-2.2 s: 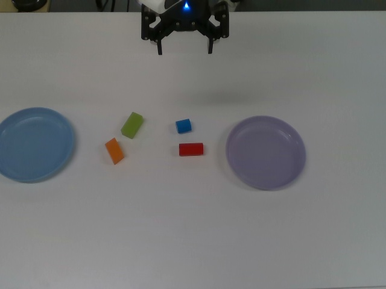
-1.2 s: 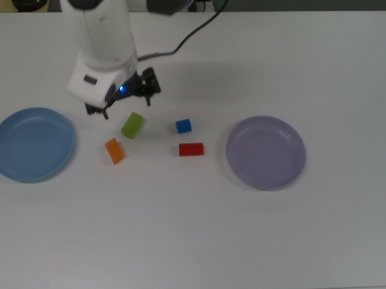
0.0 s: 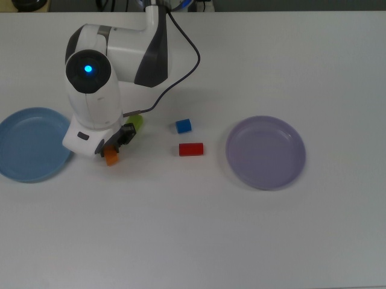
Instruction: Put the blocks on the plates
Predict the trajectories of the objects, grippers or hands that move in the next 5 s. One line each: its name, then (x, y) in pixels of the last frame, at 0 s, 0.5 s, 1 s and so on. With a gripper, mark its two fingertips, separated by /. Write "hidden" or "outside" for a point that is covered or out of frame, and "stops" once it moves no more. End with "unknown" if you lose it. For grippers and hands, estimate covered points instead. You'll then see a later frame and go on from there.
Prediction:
orange block: (110, 154) (76, 143) (40, 133) (43, 136) (46, 140) stops
green block: (132, 125) (132, 125) (132, 125) (132, 125) (132, 125) (132, 125) (132, 125) (123, 125) (79, 126) (29, 130) (19, 136)
gripper: (103, 154)/(115, 150) (67, 143)/(81, 140) (32, 132)/(45, 130) (36, 133)/(49, 132) (32, 133)/(61, 131) (86, 106)/(121, 110) (124, 121)/(148, 128) (122, 124)/(134, 127) (72, 119)/(86, 120) (19, 133)/(34, 134) (8, 133)/(22, 133)

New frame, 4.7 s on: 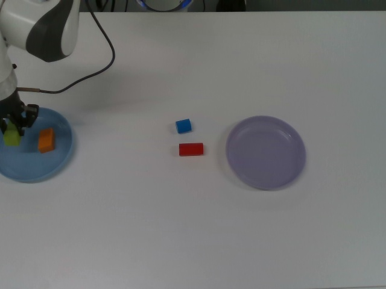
green block: (12, 132) (22, 138) (27, 139) stops
red cylinder block: (191, 149) (191, 149) (191, 149) (191, 149) (191, 149) (191, 149) (195, 149) (224, 143) (247, 155) (258, 164) (259, 169)
gripper: (5, 131)/(20, 132) (17, 137)/(30, 137) (6, 138)/(40, 139) (71, 140)/(110, 137) (143, 143)/(180, 141) (172, 146)/(207, 145) (176, 150)/(200, 149) (191, 145)/(217, 143) (243, 154)/(269, 151) (245, 166)/(269, 163) (243, 164)/(278, 159)

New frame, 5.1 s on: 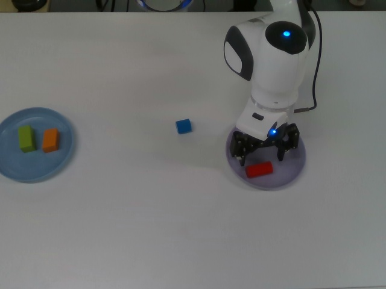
small blue block: (183, 126) (183, 126) (183, 126) (183, 126) (189, 125) (223, 126) (251, 137) (251, 145) stops
gripper: (244, 164)/(278, 159) (209, 140)/(244, 138) (167, 133)/(200, 124) (170, 128)/(194, 120) (176, 126)/(189, 122) (207, 127)/(221, 123) (247, 138)/(260, 134) (244, 143)/(260, 139) (236, 137)/(268, 131) (188, 102)/(226, 103) (145, 50)/(189, 56)

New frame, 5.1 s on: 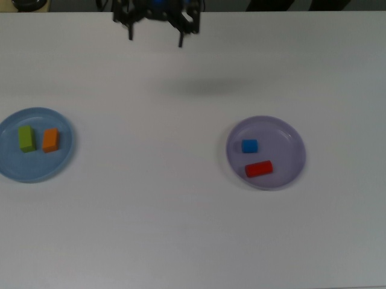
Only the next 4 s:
gripper: (133, 37)/(178, 44) (113, 12)/(158, 20) (114, 16)/(159, 21) (108, 17)/(154, 23) (107, 21)/(153, 27) (107, 21)/(153, 27) (124, 32)/(169, 36) (138, 38)/(183, 41) (140, 38)/(185, 40)

